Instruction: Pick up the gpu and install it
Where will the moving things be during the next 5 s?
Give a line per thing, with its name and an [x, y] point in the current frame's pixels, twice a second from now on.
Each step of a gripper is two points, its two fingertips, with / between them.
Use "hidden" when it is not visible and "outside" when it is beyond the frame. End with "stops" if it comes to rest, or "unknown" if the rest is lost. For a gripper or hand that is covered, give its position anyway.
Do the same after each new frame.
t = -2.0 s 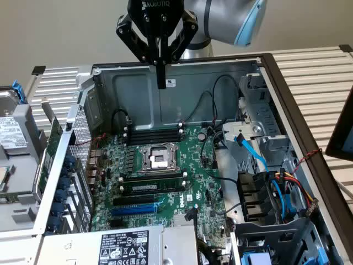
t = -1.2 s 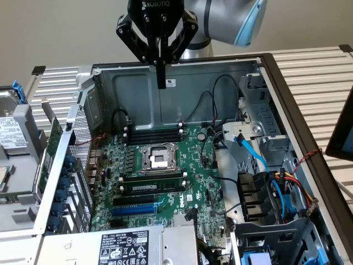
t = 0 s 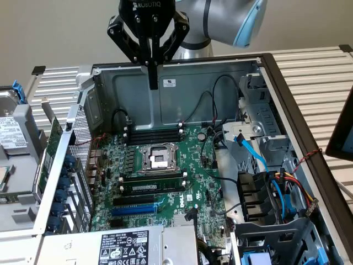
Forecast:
gripper: [169, 94]/[169, 94] [154, 96]/[154, 96] [138, 98]/[138, 98] [123, 99]/[122, 99] [107, 101]/[106, 101] [91, 102]/[91, 102] [75, 104]/[75, 104] [60, 105]/[59, 105] [45, 106]/[44, 106] [30, 106]/[29, 106] [16, 106]/[15, 106]

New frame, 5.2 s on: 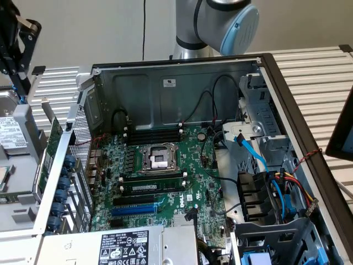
gripper: [12, 106]/[12, 106] [9, 107]/[9, 107] [8, 109]/[8, 109] [4, 111]/[4, 111] [1, 113]/[1, 113] outside outside outside outside outside outside

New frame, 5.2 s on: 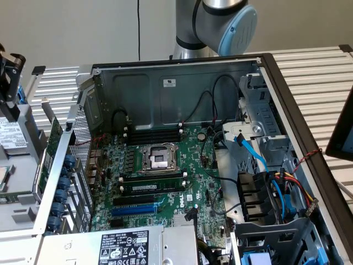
gripper: outside [5, 136]/outside [9, 140]/outside [13, 143]/outside [17, 146]/outside [19, 149]/outside [19, 154]/outside [21, 156]/[1, 158] [23, 160]/[2, 161] [27, 163]/[1, 165] [29, 166]/[4, 168]

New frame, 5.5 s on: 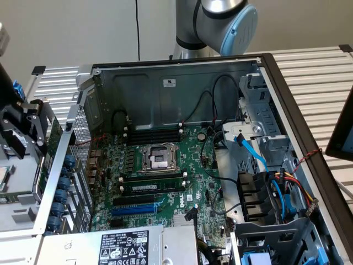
gripper: [33, 168]/[8, 171] [35, 170]/[10, 173] [37, 171]/[13, 174] [40, 172]/[16, 175] [43, 174]/[19, 177] [43, 177]/[20, 181] [45, 180]/[22, 183] [47, 181]/[24, 184] [48, 182]/[26, 185] stops

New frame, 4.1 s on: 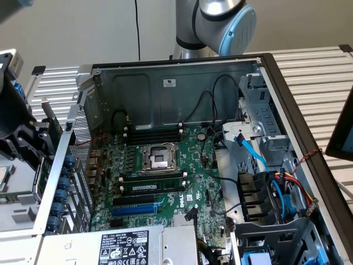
gripper: [48, 182]/[26, 185] [49, 183]/[27, 186] [50, 183]/[28, 185] [50, 183]/[28, 185] [50, 183]/[28, 185] [50, 183]/[28, 185] [50, 183]/[27, 186] [48, 184]/[30, 186] [46, 184]/[33, 186] stops

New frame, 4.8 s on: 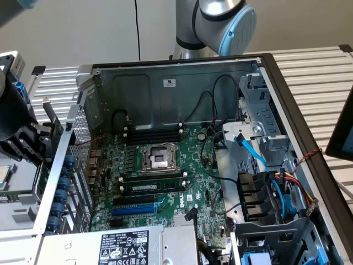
green graphics card: [48, 157] [48, 157] [47, 157] [47, 157] [46, 157] [46, 158] [46, 158] [45, 157] [43, 154] [39, 146] [37, 140]
gripper: [44, 185]/[35, 186] [43, 183]/[33, 184] [43, 182]/[33, 184] [42, 183]/[33, 184] [40, 184]/[30, 185] [39, 185]/[30, 186] [38, 186]/[29, 187] [37, 183]/[28, 184] [35, 179]/[26, 179] [31, 171]/[22, 172] [26, 160]/[16, 161]

